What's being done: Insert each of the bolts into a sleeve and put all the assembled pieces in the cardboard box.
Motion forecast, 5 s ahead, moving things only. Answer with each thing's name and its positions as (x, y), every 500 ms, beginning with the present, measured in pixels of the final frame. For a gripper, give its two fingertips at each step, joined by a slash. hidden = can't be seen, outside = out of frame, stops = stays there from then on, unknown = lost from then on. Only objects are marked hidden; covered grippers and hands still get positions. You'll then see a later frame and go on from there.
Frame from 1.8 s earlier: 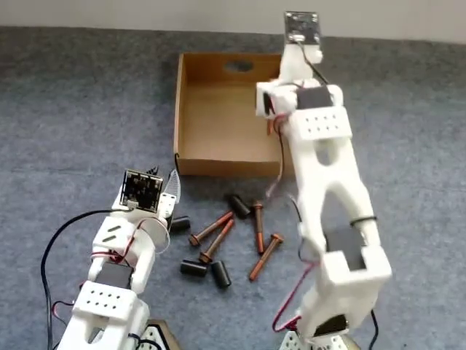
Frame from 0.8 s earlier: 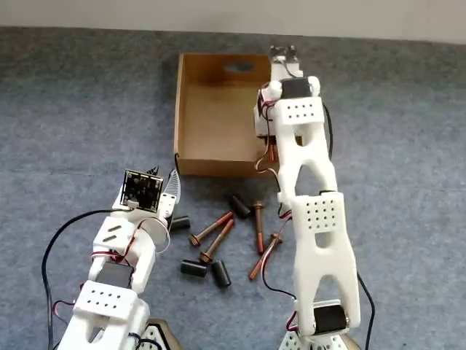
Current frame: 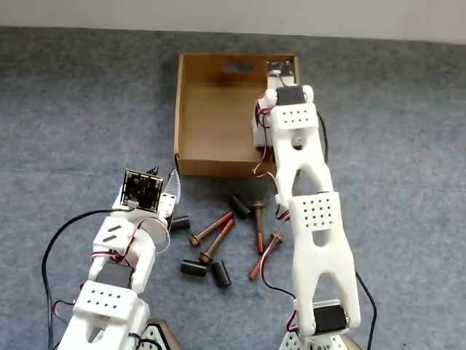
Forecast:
cardboard box: (237, 114) (237, 115) (237, 115) (234, 116) (228, 115) (222, 113) stops
assembled bolt with black sleeve: (271, 146) (271, 146) (271, 146) (268, 148) (259, 148) (249, 144) (243, 144) stops
right gripper: (263, 145)/(282, 144) (274, 115)/(293, 114) (294, 123)/(313, 123) (296, 133)/(314, 133) (290, 126)/(307, 127) (280, 113)/(297, 114) (283, 99)/(300, 100) (272, 110)/(290, 110) (256, 147)/(273, 143) (242, 187)/(259, 180) (233, 212)/(249, 202)

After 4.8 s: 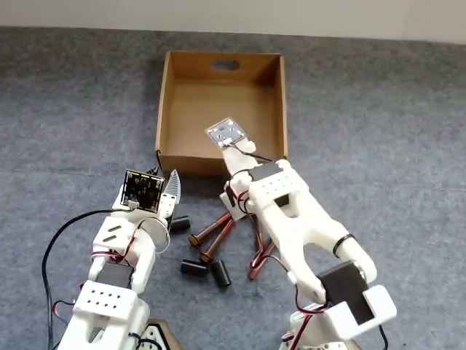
left gripper: (157, 167)/(175, 169) (157, 167)/(175, 169) (157, 167)/(175, 169) (157, 167)/(175, 169) (157, 167)/(175, 169) (157, 167)/(175, 169) (152, 170)/(170, 173) (146, 174)/(163, 177) (175, 200)/(190, 210) (198, 221)/(210, 237) (197, 223)/(206, 237)
right gripper: (234, 211)/(250, 202) (232, 213)/(248, 203) (233, 210)/(245, 203) (234, 209)/(246, 202) (265, 221)/(279, 217) (296, 233)/(311, 232) (310, 231)/(325, 231) (319, 225)/(334, 225) (318, 228)/(333, 229) (317, 231)/(333, 232) (317, 231)/(333, 233)

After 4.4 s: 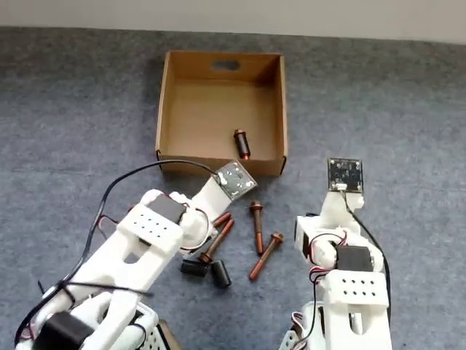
copper-coloured bolt: (208, 229) (207, 229) (205, 230) (204, 230) (135, 229) (132, 220) (129, 212) (129, 210) (129, 207) (132, 193) (133, 185)
left gripper: (198, 220)/(211, 237) (197, 223)/(207, 237) (196, 226)/(202, 236) (195, 228)/(198, 236) (119, 227)/(122, 236) (115, 216)/(119, 227) (111, 205)/(117, 218) (104, 205)/(117, 228) (105, 206)/(115, 223) (110, 186)/(115, 199) (109, 177)/(117, 189)

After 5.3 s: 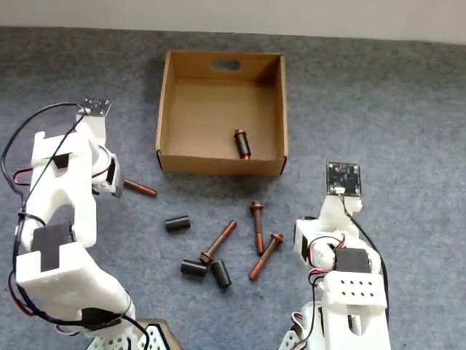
copper-coloured bolt: (133, 185) (133, 185) (135, 184) (127, 185) (121, 190) (137, 198) (152, 204) (155, 202) (163, 190) (179, 164) (195, 137)
left gripper: (102, 182)/(119, 197) (116, 182)/(135, 191) (120, 184)/(140, 185) (119, 184)/(134, 184) (118, 186)/(127, 190) (133, 194)/(142, 200) (150, 197)/(158, 203) (153, 195)/(161, 201) (161, 183)/(169, 189) (176, 155)/(186, 161) (191, 128)/(203, 134)
right gripper: (317, 234)/(332, 236) (317, 234)/(332, 236) (317, 234)/(332, 236) (317, 234)/(332, 236) (317, 234)/(332, 236) (317, 234)/(332, 236) (317, 234)/(332, 236) (317, 234)/(332, 236) (310, 226)/(326, 227) (294, 207)/(312, 206) (277, 188)/(298, 186)

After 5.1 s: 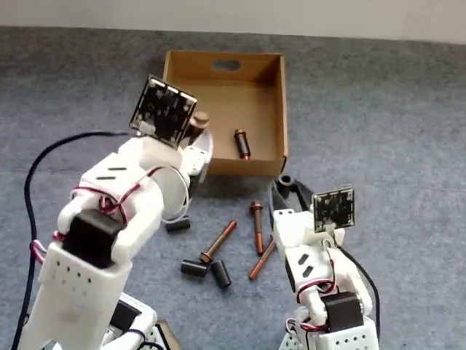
black sleeve: (285, 185) (272, 161) (272, 161) hidden hidden hidden (271, 161) (268, 170) (270, 179) (276, 163) (273, 131)
copper-coloured bolt: (198, 131) (255, 124) (263, 116) (272, 120) (278, 129) (274, 152) (271, 157) (268, 170) (270, 178) (276, 162) (273, 132)
left gripper: (194, 122)/(206, 128) (248, 112)/(266, 117) (256, 104)/(275, 106) (265, 108)/(283, 111) (271, 117)/(289, 121) (266, 139)/(285, 147) (245, 133)/(271, 145) (179, 138)/(204, 146) (150, 173)/(164, 178) (151, 189)/(164, 193) (151, 192)/(165, 197)
right gripper: (274, 184)/(295, 182) (261, 160)/(282, 155) (261, 160)/(282, 155) (261, 160)/(282, 156) (261, 160)/(282, 156) (260, 160)/(282, 157) (259, 159)/(282, 157) (257, 166)/(280, 163) (260, 175)/(284, 172) (267, 160)/(290, 156) (263, 128)/(284, 126)

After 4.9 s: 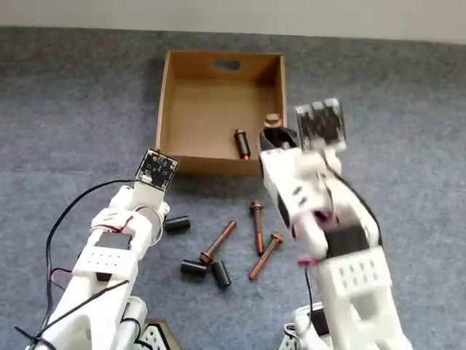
cardboard box: (222, 113) (222, 113) (223, 113) (227, 112) (230, 114) (231, 115) (232, 115) (217, 117) (203, 119) stops
assembled bolt with black sleeve: (242, 144) (242, 144) (242, 144) (244, 144) (246, 147) (247, 148) (247, 149) (233, 150) (217, 152) (205, 157) (203, 158)
black sleeve: (274, 137) (271, 114) (265, 115) (258, 133) (261, 144) (275, 142) (280, 141) (262, 141) (239, 142) (213, 148) (213, 148)
copper-coloured bolt: (274, 137) (271, 117) (265, 120) (258, 137) (261, 146) (275, 145) (280, 145) (263, 145) (240, 145) (215, 149) (215, 149)
right gripper: (263, 133)/(285, 131) (263, 112)/(279, 111) (260, 114)/(273, 113) (252, 132)/(266, 131) (251, 142)/(271, 140) (264, 119)/(283, 118) (283, 126)/(301, 126) (274, 129)/(291, 129) (261, 127)/(277, 128) (256, 120)/(273, 121) (254, 113)/(271, 114)

